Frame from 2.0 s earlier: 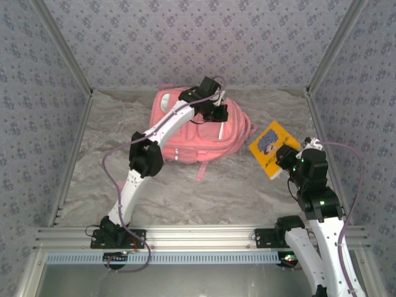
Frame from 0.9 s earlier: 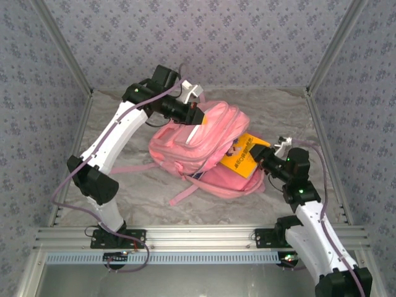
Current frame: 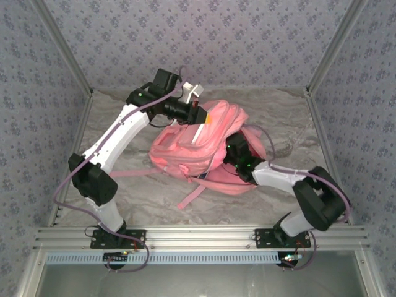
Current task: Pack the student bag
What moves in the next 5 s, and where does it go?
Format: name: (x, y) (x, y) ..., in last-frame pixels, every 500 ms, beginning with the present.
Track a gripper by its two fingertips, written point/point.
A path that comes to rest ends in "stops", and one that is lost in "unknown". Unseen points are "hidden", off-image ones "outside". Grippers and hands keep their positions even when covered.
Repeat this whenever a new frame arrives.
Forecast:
pink backpack: (204, 148) (202, 145) (199, 146) (196, 146) (195, 146) (195, 146) (196, 146) (195, 146) (194, 147) (195, 147) (201, 151)
robot's left gripper: (210, 121)/(210, 121) (199, 116)/(199, 116) (198, 120)/(198, 120) (209, 133)/(209, 133) (209, 131)/(209, 131) (209, 132)/(209, 132) (209, 132)/(209, 132) (198, 126)/(198, 126) (194, 125)/(194, 125) (193, 117)/(193, 117) (177, 104)/(177, 104)
robot's right gripper: (203, 140)/(206, 142) (211, 135)/(221, 141) (246, 143)/(255, 148) (237, 146)/(244, 152) (231, 142)/(234, 145) (233, 141)/(237, 146) (235, 145)/(235, 145) (234, 146)/(234, 146) (231, 147)/(231, 147) (231, 146)/(231, 146) (244, 155)/(244, 155)

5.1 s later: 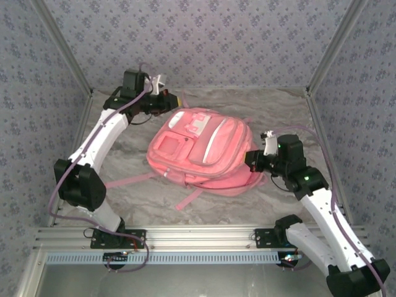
robot's left gripper: (180, 104)/(180, 104) (210, 141)/(217, 140) (215, 154)/(221, 154) (221, 149)/(221, 149) (192, 112)/(192, 112) (210, 137)/(215, 136) (221, 152)/(226, 151) (225, 154)/(227, 154) (223, 146)/(223, 146) (223, 144)/(223, 144) (216, 134)/(216, 134)
robot's right gripper: (244, 156)/(244, 156) (241, 155)/(241, 155) (242, 157)/(242, 157) (241, 156)/(241, 156) (244, 163)/(245, 163) (243, 162)/(250, 165) (245, 165)/(250, 168) (245, 165)/(249, 168) (245, 167)/(250, 173) (234, 172)/(238, 176) (233, 172)/(233, 172)

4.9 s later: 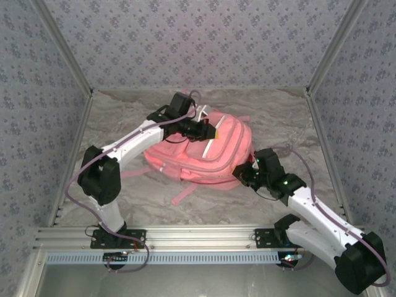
pink backpack: (199, 147) (197, 144) (199, 142) (197, 140) (195, 138) (193, 136) (190, 136) (188, 135) stops
robot's left gripper: (217, 136)/(217, 136) (212, 129)/(212, 129) (209, 123)/(209, 123) (200, 113)/(200, 113) (191, 106)/(191, 106) (207, 118)/(207, 118) (206, 117)/(206, 117) stops
robot's right gripper: (233, 173)/(233, 174) (239, 163)/(239, 163) (241, 151)/(241, 151) (227, 139)/(227, 139) (234, 146)/(237, 144) (214, 180)/(220, 178) (190, 179)/(198, 175) (191, 176)/(199, 171) (192, 174)/(199, 169) (193, 170)/(198, 167) (198, 171)/(198, 171)

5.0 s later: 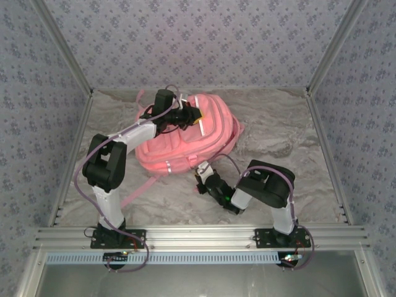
pink backpack: (186, 135) (187, 135) (187, 136) (187, 137) (186, 139) (182, 142) (179, 143) stops
robot's left gripper: (203, 116)/(203, 116) (204, 118)/(204, 118) (205, 121)/(205, 121) (207, 125)/(210, 123) (170, 129)/(180, 121) (157, 183)/(166, 171) (160, 172)/(164, 166) (160, 167)/(161, 166) (157, 165)/(158, 164) (154, 164)/(155, 163) (154, 159)/(156, 158)
robot's right gripper: (198, 171)/(198, 171) (203, 170)/(203, 170) (216, 166)/(216, 166) (229, 164)/(229, 164) (221, 177)/(221, 177) (196, 193)/(196, 193) (189, 196)/(189, 196) (197, 194)/(197, 194) (211, 188)/(211, 188) (225, 187)/(225, 186) (211, 191)/(215, 187)

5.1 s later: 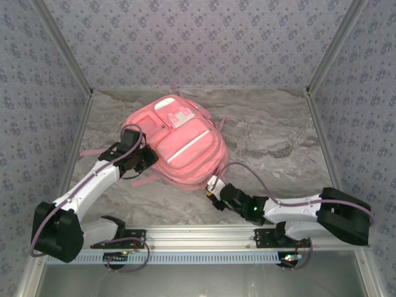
robot's right gripper: (209, 191)/(212, 186) (201, 186)/(204, 182) (200, 185)/(203, 179) (199, 185)/(202, 180) (198, 179)/(199, 179) (200, 181)/(200, 181) (198, 183)/(201, 180) (199, 181)/(203, 177) (198, 174)/(198, 174) (209, 170)/(209, 170) (209, 166)/(209, 166)

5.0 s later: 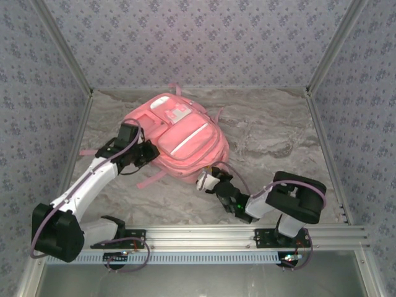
robot's left gripper: (156, 154)/(157, 153) (155, 142)/(163, 138) (144, 163)/(152, 152) (161, 170)/(167, 159) (167, 171)/(172, 162) (171, 164)/(171, 164) stops
robot's right gripper: (209, 166)/(209, 166) (196, 173)/(196, 172) (179, 181)/(179, 181) (191, 181)/(195, 177) (198, 180)/(202, 177) (192, 187)/(197, 183) (182, 182)/(187, 181) (192, 182)/(198, 181) (195, 178)/(202, 177) (189, 178)/(195, 180) (189, 178)/(193, 180)

